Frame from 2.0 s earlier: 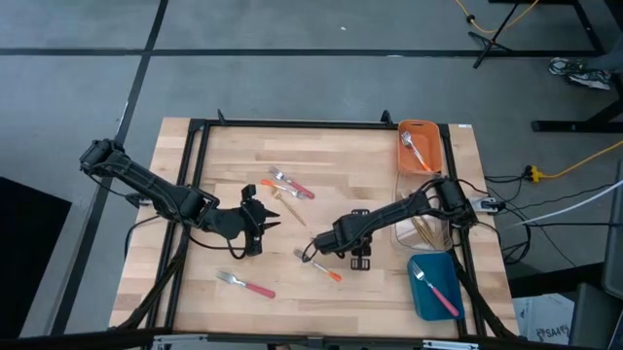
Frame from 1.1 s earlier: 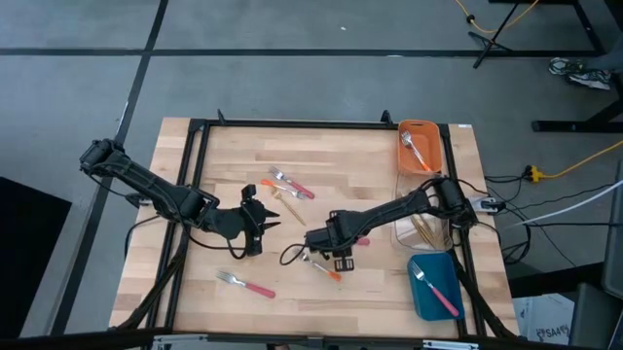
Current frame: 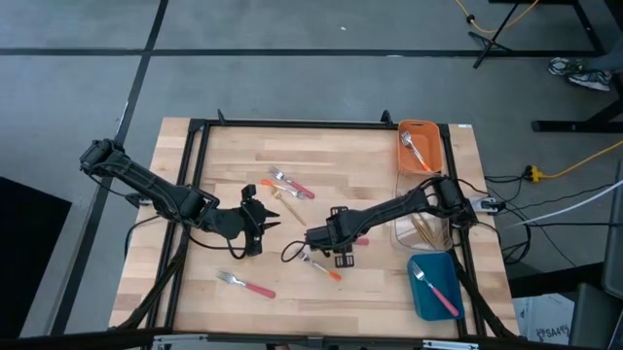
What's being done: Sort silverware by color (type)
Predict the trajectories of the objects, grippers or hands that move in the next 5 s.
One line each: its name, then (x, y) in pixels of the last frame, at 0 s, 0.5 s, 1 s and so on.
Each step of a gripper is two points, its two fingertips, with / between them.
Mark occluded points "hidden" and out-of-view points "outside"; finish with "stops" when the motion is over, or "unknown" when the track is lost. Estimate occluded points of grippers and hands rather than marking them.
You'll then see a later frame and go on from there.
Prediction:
pink-handled fork: (342, 238) (342, 238) (342, 238) (342, 238) (342, 238) (342, 238) (345, 239) (367, 253) (395, 274) (411, 287) hidden
robot's left gripper: (279, 216)/(280, 222) (280, 216)/(280, 222) (280, 216)/(280, 222) (280, 216)/(280, 222) (280, 216)/(280, 222) (279, 219)/(279, 225) (275, 228)/(275, 234) stops
robot's right gripper: (340, 243)/(340, 235) (341, 244)/(340, 236) (340, 244)/(339, 236) (339, 244)/(338, 236) (338, 242)/(338, 240) (339, 240)/(339, 239) (338, 241)/(338, 241) (357, 252)/(357, 251) (395, 280)/(396, 279) (426, 296)/(426, 295) (442, 292)/(443, 291)

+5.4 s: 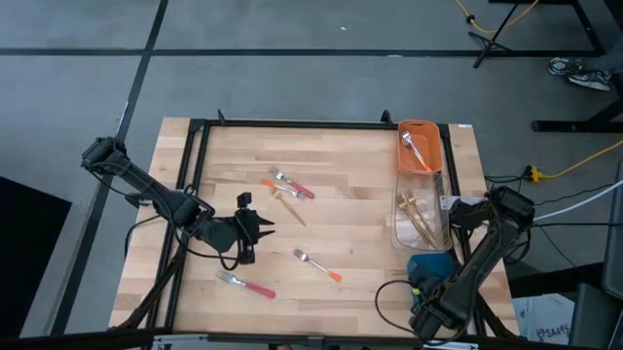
robot's left gripper: (275, 224)/(275, 230) (275, 224)/(275, 230) (275, 224)/(275, 230) (275, 224)/(275, 230) (276, 217)/(277, 223) (282, 195)/(284, 200) (293, 193)/(293, 199) (299, 194)/(299, 202) (293, 197)/(292, 204) (288, 197)/(287, 204) (285, 198)/(284, 203)
robot's right gripper: (438, 289)/(439, 289) (438, 287)/(438, 286) (437, 288)/(439, 285) (439, 289)/(443, 284) (442, 290)/(447, 284) (433, 286)/(437, 279) (406, 266)/(409, 259) (378, 245)/(379, 238) (357, 236)/(359, 229) stops

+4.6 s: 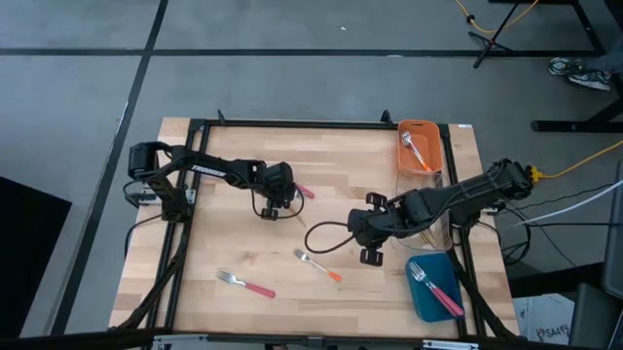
wooden fork: (288, 206) (288, 206) (288, 206) (288, 206) (289, 208) (289, 209) (289, 209) (293, 207) (309, 209) (324, 211) (338, 213)
robot's left gripper: (288, 197)/(286, 203) (285, 198)/(284, 203) (286, 202)/(284, 207) (290, 203)/(288, 208) (284, 204)/(282, 209) (284, 205)/(282, 210) (283, 207)/(281, 212) (283, 211)/(283, 212) (308, 215)/(307, 216) (323, 211)/(323, 211) (330, 208)/(330, 209)
robot's right gripper: (357, 237)/(358, 229) (357, 237)/(358, 229) (357, 237)/(358, 229) (357, 237)/(358, 229) (357, 237)/(358, 229) (357, 237)/(358, 229) (366, 235)/(367, 227) (380, 232)/(380, 225) (378, 213)/(379, 205) (349, 205)/(350, 199) (338, 210)/(340, 204)

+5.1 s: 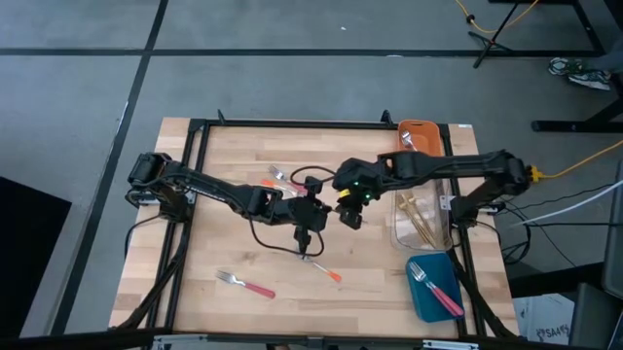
wooden fork: (340, 213) (346, 214) (346, 214) (347, 213) (349, 211) (354, 211) (374, 201) (404, 195) (424, 214) (421, 219) (420, 219)
robot's right gripper: (337, 210)/(339, 204) (336, 212)/(338, 206) (337, 214)/(338, 209) (338, 213)/(338, 213) (338, 212)/(338, 212) (341, 209)/(341, 209) (362, 196)/(362, 196) (405, 182)/(405, 182) (418, 192)/(418, 192) (414, 201)/(414, 201) (414, 202)/(414, 202)

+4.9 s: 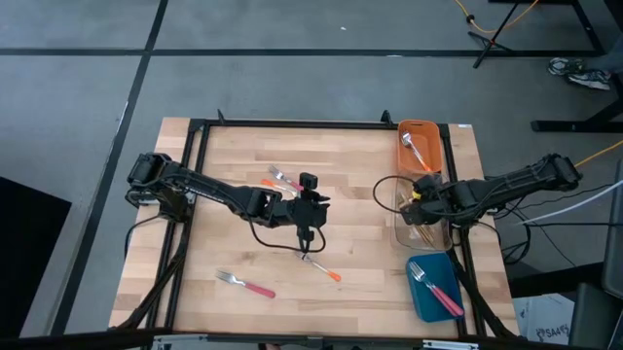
wooden fork: (421, 219) (418, 222) (416, 224) stops
robot's left gripper: (329, 198)/(329, 203) (329, 198)/(329, 203) (329, 198)/(329, 203) (329, 198)/(329, 203) (329, 198)/(329, 203) (330, 198)/(329, 203) (330, 197)/(330, 202) (317, 188)/(317, 193) (300, 186)/(301, 191) (286, 190)/(286, 194) (287, 187)/(287, 191)
robot's right gripper: (414, 201)/(414, 201) (413, 209)/(413, 209) (414, 210)/(414, 210) (411, 212)/(411, 212) (411, 212)/(412, 211) (409, 213)/(414, 210) (418, 214)/(422, 210) (407, 194)/(411, 190) (382, 191)/(385, 185) stops

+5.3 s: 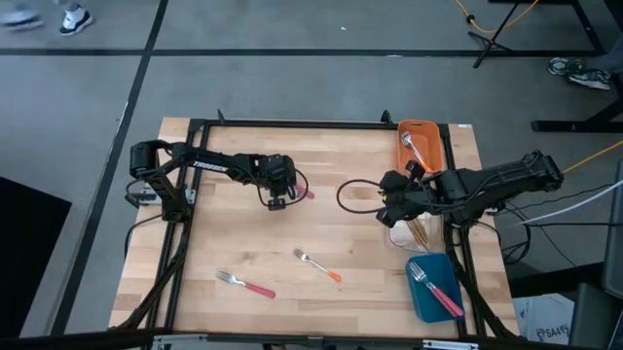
orange-handled fork: (283, 189) (283, 189) (283, 189) (283, 189) (283, 189) (283, 188) (283, 186) (286, 187) (293, 191) stops
robot's left gripper: (287, 185)/(287, 189) (286, 186)/(286, 191) (283, 184)/(283, 188) (278, 186)/(278, 190) (281, 188)/(281, 192) (281, 187)/(282, 191) (281, 188)/(281, 188) (284, 192)/(284, 193) (293, 199)/(293, 199) stops

